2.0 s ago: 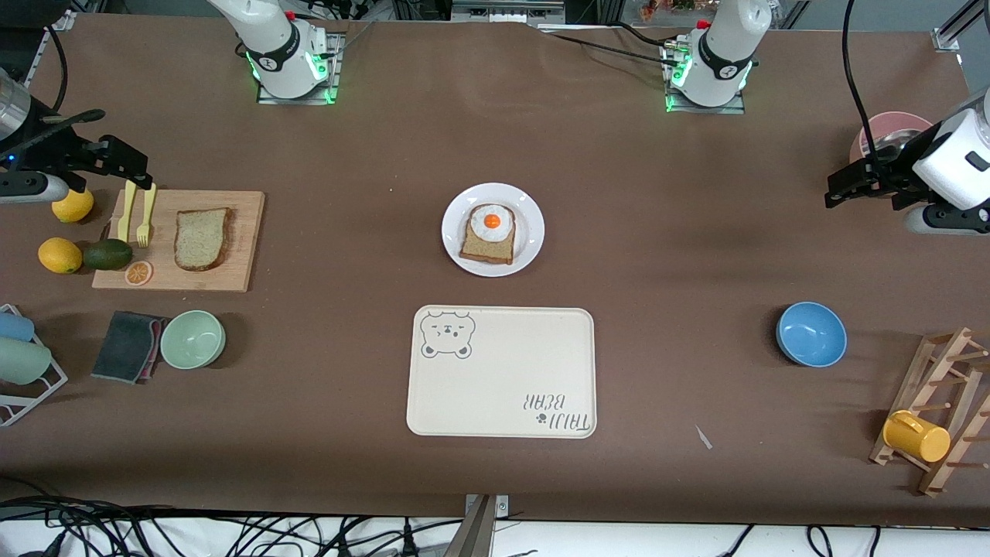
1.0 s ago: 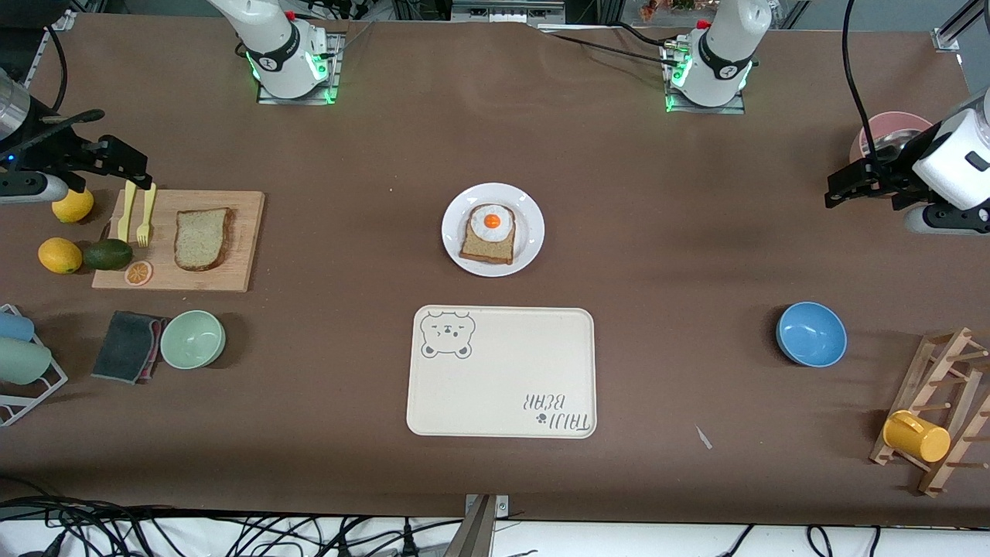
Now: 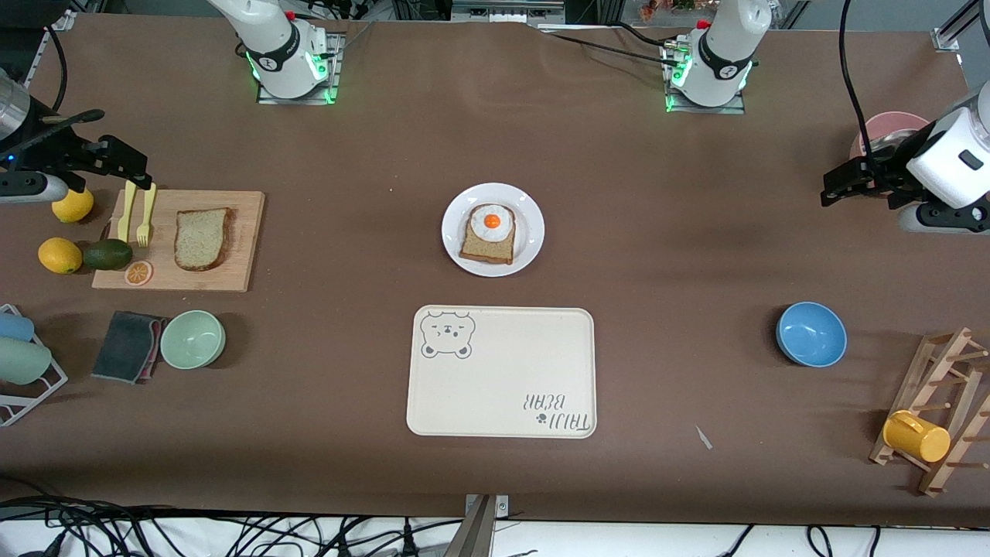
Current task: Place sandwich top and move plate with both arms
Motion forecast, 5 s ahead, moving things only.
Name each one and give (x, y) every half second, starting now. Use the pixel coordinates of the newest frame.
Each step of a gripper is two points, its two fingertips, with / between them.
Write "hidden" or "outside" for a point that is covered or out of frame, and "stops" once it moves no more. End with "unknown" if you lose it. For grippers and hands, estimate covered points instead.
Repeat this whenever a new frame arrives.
robot's left gripper: (825, 199)/(887, 202) (825, 199)/(887, 202) (825, 199)/(887, 202) (825, 199)/(887, 202) (825, 199)/(887, 202) (825, 199)/(888, 202) (825, 199)/(888, 202) (826, 199)/(888, 202) (826, 203)/(888, 206) (818, 228)/(880, 232) (798, 259)/(856, 262)
robot's right gripper: (85, 186)/(146, 184) (85, 186)/(146, 184) (85, 186)/(146, 184) (85, 186)/(146, 184) (86, 186)/(147, 184) (87, 186)/(148, 183) (93, 180)/(153, 178) (107, 178)/(165, 175) (114, 203)/(172, 201) (156, 231)/(208, 229) (196, 237)/(232, 235)

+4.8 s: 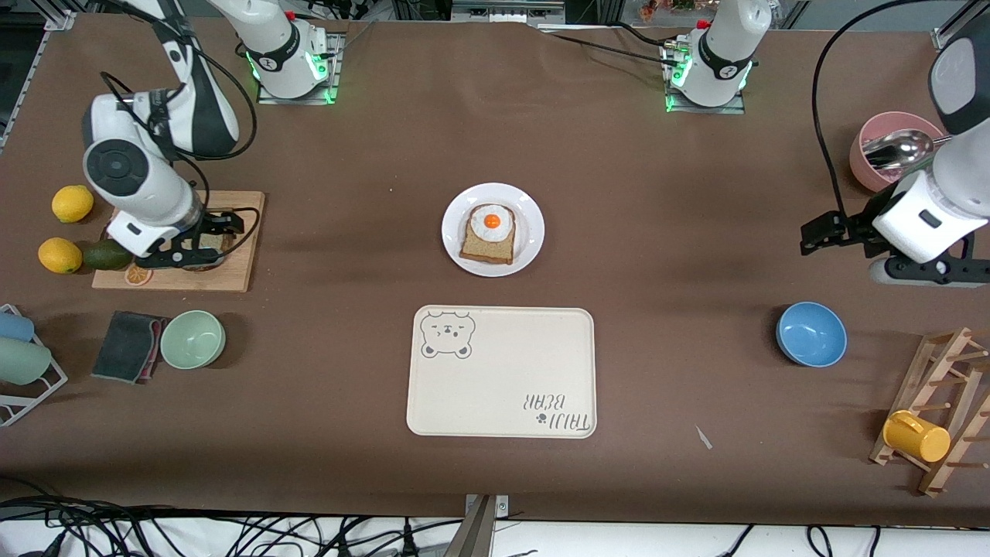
plain bread slice: (201, 238) (201, 238) hidden hidden hidden hidden (385, 215) (460, 218) hidden hidden (484, 220)
robot's left gripper: (804, 248)/(863, 251) (791, 266)/(849, 269) (768, 274)/(823, 278) (788, 246)/(845, 250) (829, 192)/(891, 193) (863, 167)/(931, 166) (862, 169)/(931, 168) (860, 173)/(928, 172) (855, 176)/(922, 175) (854, 177)/(921, 176) (849, 181)/(915, 180)
robot's right gripper: (182, 236)/(229, 234) (203, 243)/(232, 242) (211, 245)/(231, 243) (216, 238)/(221, 238) (208, 236)/(210, 236) (249, 244)/(252, 244) (348, 245)/(351, 245) (460, 225)/(463, 226) (492, 220)/(495, 221) (490, 225)/(505, 233) (438, 245)/(480, 260)

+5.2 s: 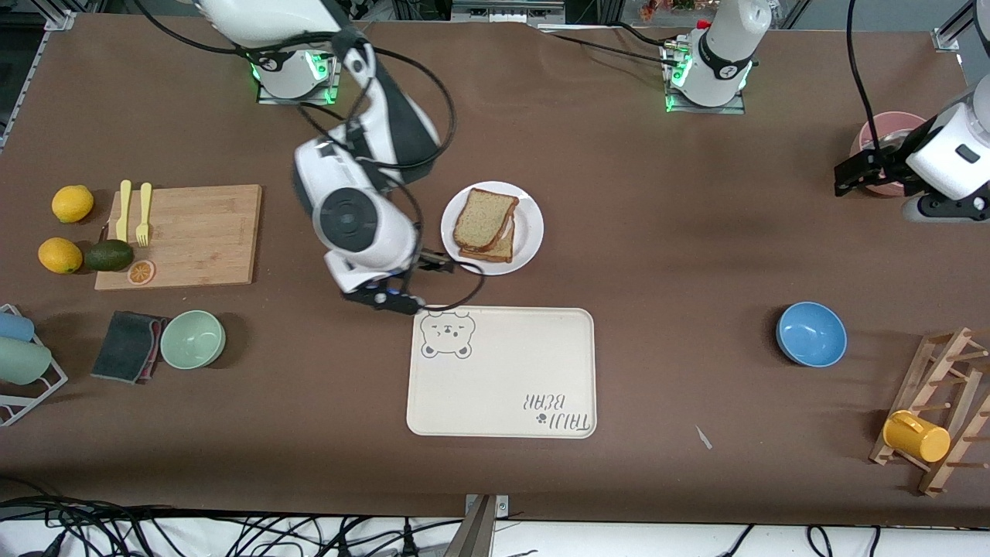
robot's left gripper: (839, 189)/(903, 190) (796, 224)/(851, 227) (725, 244)/(773, 250) (641, 246)/(680, 253) (579, 241)/(614, 247) (547, 238)/(574, 246) (525, 230)/(549, 240) (522, 228)/(545, 237) (522, 226)/(535, 232) (527, 224)/(534, 227) (529, 224)/(530, 224)
robot's right gripper: (394, 255)/(439, 266) (265, 260)/(315, 261) (165, 237)/(221, 234) (140, 203)/(194, 202) (106, 191)/(163, 191) (97, 178)/(157, 178) stops

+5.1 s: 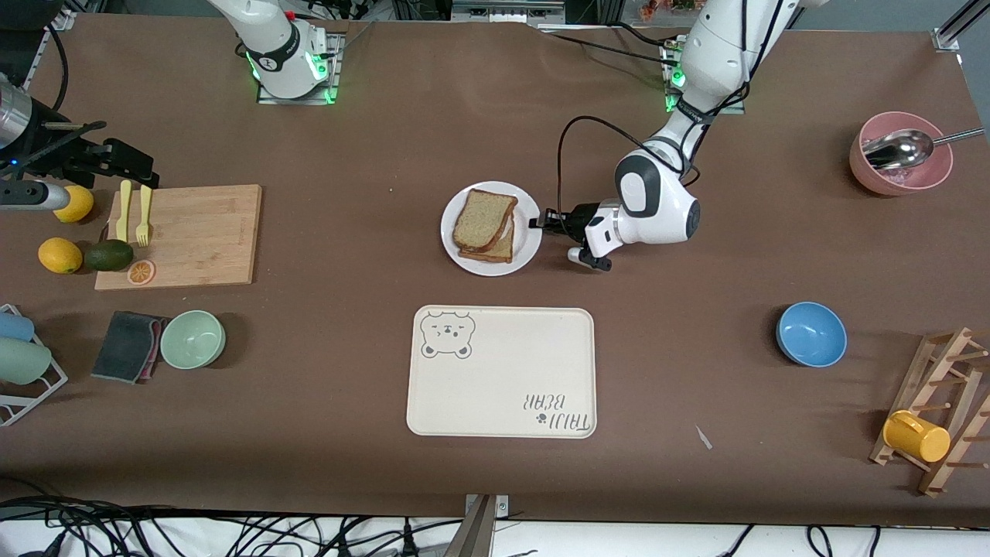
plain bread slice: (484, 220) (483, 221) (481, 223) (484, 233) (479, 245) (480, 275) (486, 321) (489, 353) stops
white plate: (492, 229) (491, 230) (490, 230) (493, 240) (490, 252) (489, 279) (497, 324) (501, 356) stops
toast with fried egg: (489, 234) (488, 235) (487, 237) (490, 247) (486, 258) (488, 287) (496, 333) (501, 365) stops
robot's left gripper: (529, 224)/(530, 224) (528, 224)/(529, 224) (527, 225)/(529, 225) (535, 234)/(536, 234) (529, 241)/(529, 241) (529, 268)/(530, 268) (535, 312)/(536, 312) (537, 338)/(538, 338) (536, 342)/(538, 342) (530, 341)/(545, 343) (543, 352)/(562, 355)

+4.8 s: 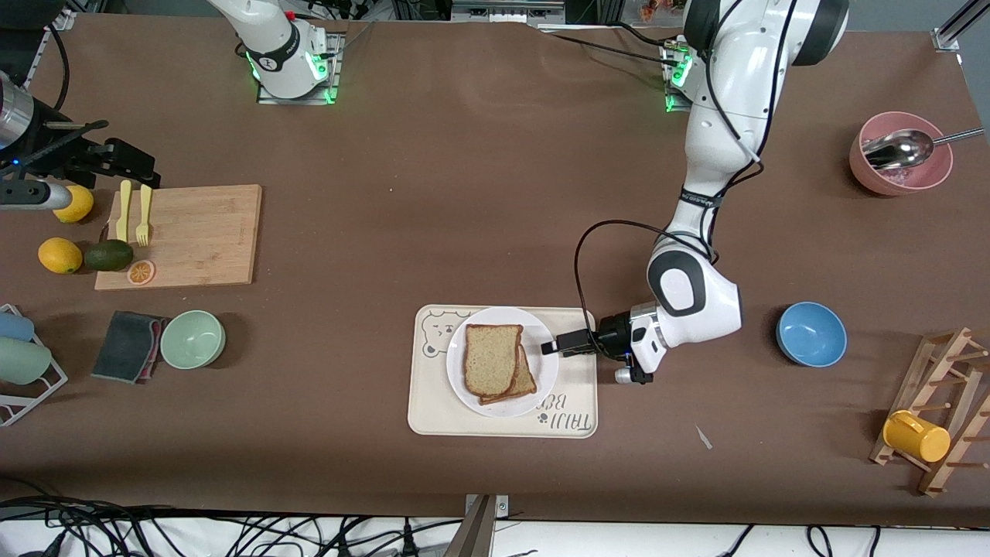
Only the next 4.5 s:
robot's left gripper: (540, 350)/(560, 353) (561, 347)/(585, 350) (606, 312)/(637, 319) (666, 269)/(706, 281) (719, 224)/(765, 235) (772, 191)/(827, 201) (812, 177)/(873, 184) (837, 174)/(900, 180) (843, 184)/(906, 188) (837, 198)/(898, 202)

